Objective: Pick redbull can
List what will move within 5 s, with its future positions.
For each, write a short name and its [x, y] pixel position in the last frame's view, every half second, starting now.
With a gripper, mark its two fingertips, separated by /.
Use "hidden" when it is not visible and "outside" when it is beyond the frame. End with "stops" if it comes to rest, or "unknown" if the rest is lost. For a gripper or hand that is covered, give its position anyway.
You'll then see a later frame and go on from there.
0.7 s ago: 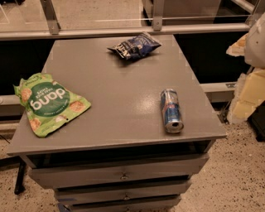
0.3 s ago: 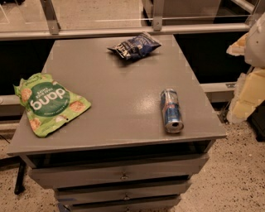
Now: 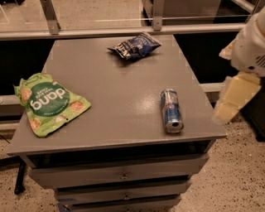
blue and silver Red Bull can: [172, 111] [172, 111] [171, 110] [171, 109] [170, 108] [173, 108] [174, 106] [175, 104] [168, 96] [160, 88] [155, 82]
robot gripper: [219, 121]/[222, 55] [180, 123]/[194, 65] [167, 123]/[188, 74] [165, 122]/[193, 82] [164, 121]/[198, 89] [161, 122]/[198, 96] [163, 120]/[193, 100] [167, 115]/[185, 102] [161, 107]/[174, 96] [153, 98]/[163, 86] [149, 91]/[157, 79]

